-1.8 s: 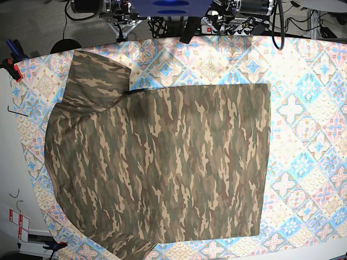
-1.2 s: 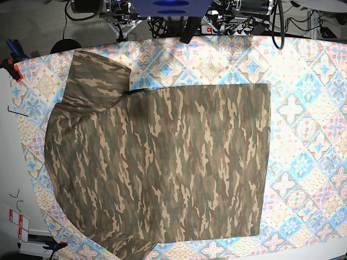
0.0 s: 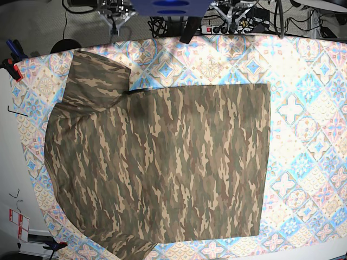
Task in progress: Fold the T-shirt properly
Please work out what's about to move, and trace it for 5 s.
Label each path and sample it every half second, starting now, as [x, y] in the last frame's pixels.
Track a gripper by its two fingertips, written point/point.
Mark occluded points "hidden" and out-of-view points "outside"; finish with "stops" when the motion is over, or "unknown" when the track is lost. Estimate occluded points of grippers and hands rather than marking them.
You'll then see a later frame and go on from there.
left gripper: [116, 34]/[119, 34] outside outside outside outside [75, 68]/[81, 68] [66, 87]/[77, 88] [61, 75]/[79, 78] [71, 80]/[86, 84] [79, 80]/[95, 83] [88, 81]/[104, 82]
right gripper: [228, 29]/[232, 30] outside outside [250, 39]/[254, 39] [267, 69]/[270, 69] [291, 92]/[295, 92] [299, 106]/[303, 106] [301, 105]/[305, 105] [299, 104]/[302, 105] [287, 102]/[290, 105] [276, 99]/[278, 105]

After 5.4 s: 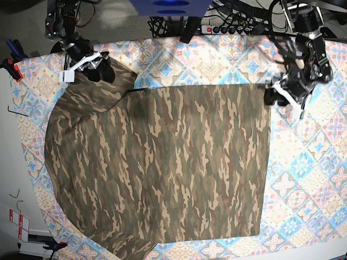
camouflage T-shirt: [154, 159] [154, 159] [153, 159] [152, 158] [152, 158] [152, 158] [152, 158] [152, 158] [152, 158] [152, 157] [156, 151]
left gripper: [94, 81]/[111, 82] [97, 80]/[109, 81] [96, 77]/[100, 78] [85, 77]/[89, 77] [65, 77]/[75, 77] [60, 81]/[75, 83] [64, 80]/[78, 83] [79, 76]/[90, 81] [99, 70]/[105, 71] [99, 65]/[102, 64] [81, 75]/[84, 74]
right gripper: [267, 97]/[268, 105] [249, 98]/[248, 106] [235, 95]/[236, 101] [235, 93]/[236, 99] [235, 93]/[236, 98] [235, 93]/[236, 98] [235, 93]/[236, 98] [235, 93]/[236, 98] [235, 93]/[236, 99] [235, 92]/[236, 98] [248, 89]/[249, 93]

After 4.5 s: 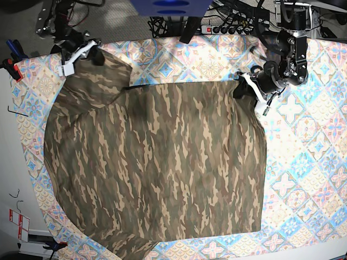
camouflage T-shirt: [152, 157] [156, 151] [159, 151] [159, 162] [158, 171] [159, 175] [160, 177] stops
left gripper: [98, 64]/[102, 64] [80, 76]/[83, 75] [64, 93]/[67, 92] [63, 112]/[67, 111] [64, 129]/[67, 128] [68, 144]/[71, 143] [73, 159]/[77, 158] [86, 170]/[93, 167] [50, 185]/[83, 179] [31, 179]/[76, 170] [30, 158]/[74, 147]
right gripper: [235, 92]/[236, 97] [249, 88]/[250, 93] [260, 91]/[261, 96] [260, 109]/[261, 114] [259, 127]/[260, 131] [259, 138]/[260, 142] [259, 147]/[260, 151] [259, 150]/[261, 156] [262, 155]/[260, 169] [265, 146]/[267, 162] [264, 134]/[269, 149]

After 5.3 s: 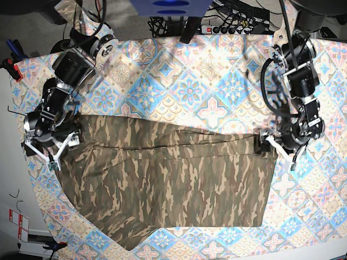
camouflage T-shirt: [160, 178] [160, 178] [160, 178] [160, 178] [159, 167] [159, 156] [158, 146] [153, 126] [151, 115] [151, 113] [151, 111]
left gripper: [29, 153]/[74, 142] [34, 142]/[64, 138] [45, 138]/[64, 133] [56, 133]/[63, 129] [55, 124]/[60, 121] [54, 116]/[58, 113] [53, 104]/[56, 101] [48, 80]/[51, 77] [47, 72]/[50, 69] stops
right gripper: [262, 134]/[262, 151] [258, 134]/[256, 154] [253, 135]/[251, 151] [248, 136]/[246, 148] [251, 125]/[250, 134] [254, 113]/[255, 119] [255, 100]/[257, 103] [269, 72]/[271, 75] [272, 56]/[275, 58] [272, 53]/[275, 56] [273, 50]/[275, 52]

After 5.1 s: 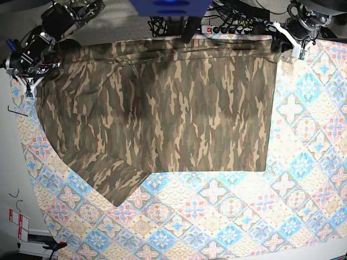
left gripper: [47, 74]/[50, 71] [46, 76]/[50, 73] [44, 76]/[51, 73] [41, 77]/[49, 73] [40, 77]/[48, 73] [40, 77]/[48, 73] [40, 77]/[48, 73] [40, 77]/[48, 73] [40, 77]/[48, 73] [40, 77]/[48, 73] [41, 82]/[50, 77]
right gripper: [273, 49]/[275, 51] [283, 56]/[287, 60] [286, 62]/[294, 69] [274, 57]/[284, 66] [260, 51]/[266, 62] [257, 48]/[264, 60] [256, 44]/[263, 57] [252, 47]/[258, 58] [253, 52]/[257, 60] [253, 61]/[257, 68] [255, 71]/[259, 78]

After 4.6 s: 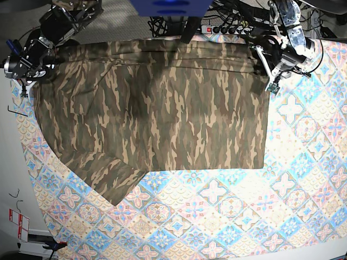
left gripper: [40, 77]/[48, 73] [41, 83]/[50, 78] [41, 88]/[52, 83] [42, 93]/[53, 88] [49, 105]/[63, 100] [51, 104]/[67, 100] [52, 107]/[69, 102] [53, 110]/[72, 106] [52, 114]/[72, 109] [52, 117]/[71, 113] [53, 117]/[73, 112]
right gripper: [253, 64]/[256, 71] [256, 73]/[259, 80] [258, 82]/[262, 89] [261, 91]/[265, 98] [261, 91]/[265, 98] [261, 91]/[264, 98] [261, 90]/[264, 97] [261, 90]/[264, 97] [259, 90]/[262, 97] [257, 90]/[261, 97] [255, 90]/[259, 97]

